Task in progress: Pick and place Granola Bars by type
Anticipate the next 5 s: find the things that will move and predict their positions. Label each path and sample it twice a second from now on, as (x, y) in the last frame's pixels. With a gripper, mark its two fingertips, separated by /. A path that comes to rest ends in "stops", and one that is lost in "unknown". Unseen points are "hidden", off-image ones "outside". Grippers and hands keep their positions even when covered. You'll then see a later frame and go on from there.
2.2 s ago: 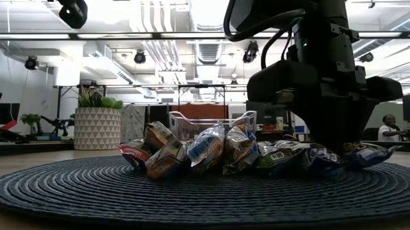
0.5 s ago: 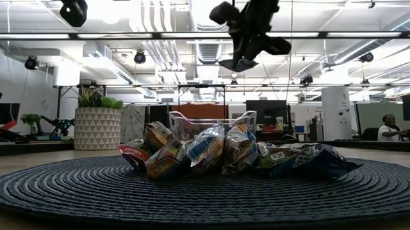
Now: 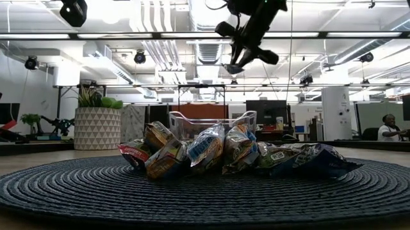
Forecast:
dark blue granola bar: (233, 68) (231, 89) (231, 105) (234, 113) hidden hidden hidden hidden hidden hidden hidden
robot's right gripper: (229, 71)/(231, 73) (227, 92)/(229, 93) (227, 110)/(229, 111) (232, 115)/(234, 116) (231, 115)/(239, 117) (227, 108)/(234, 110) (216, 73)/(216, 73) (210, 22)/(210, 22) outside outside outside

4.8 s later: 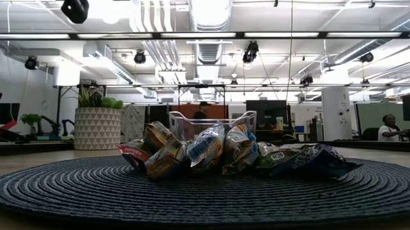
robot's left gripper: outside outside outside outside outside outside outside outside (162, 29)/(150, 18) (158, 41)/(162, 23) (157, 70)/(170, 56)
robot's right gripper: outside outside outside outside outside outside outside outside outside outside (275, 4)/(275, 4)

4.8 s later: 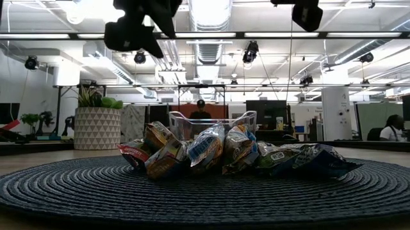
tan and light blue granola bar: (162, 140) (162, 140) (162, 140) (162, 140) (161, 141) (161, 141) (165, 137) (167, 134) (169, 133) (174, 128) (197, 102)
robot's left gripper: (157, 53)/(166, 37) (154, 93)/(171, 83) (155, 109)/(175, 100) (157, 128)/(178, 121) (156, 136)/(178, 129) (156, 138)/(175, 132) (169, 134)/(177, 131) (172, 133)/(176, 132) (174, 132)/(178, 130) (176, 131)/(177, 130) (196, 102)/(198, 101)
robot's right gripper: (272, 1)/(272, 1) (275, 5)/(275, 5) (280, 12)/(280, 12) (280, 13)/(280, 13) stops

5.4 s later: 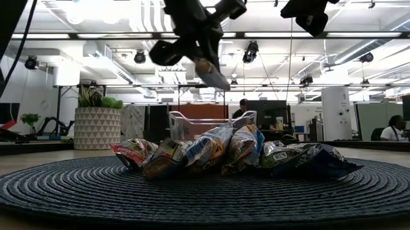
tan and light blue granola bar: (212, 75) (218, 69) (222, 59) (229, 44) hidden hidden hidden hidden hidden hidden hidden
robot's left gripper: (208, 75)/(209, 74) (211, 68)/(212, 68) (214, 65)/(214, 65) (231, 27)/(232, 26) outside outside outside outside outside outside outside
robot's right gripper: (282, 15)/(282, 15) (282, 15)/(282, 15) (282, 15)/(282, 15) (286, 2)/(286, 2) outside outside outside outside outside outside outside

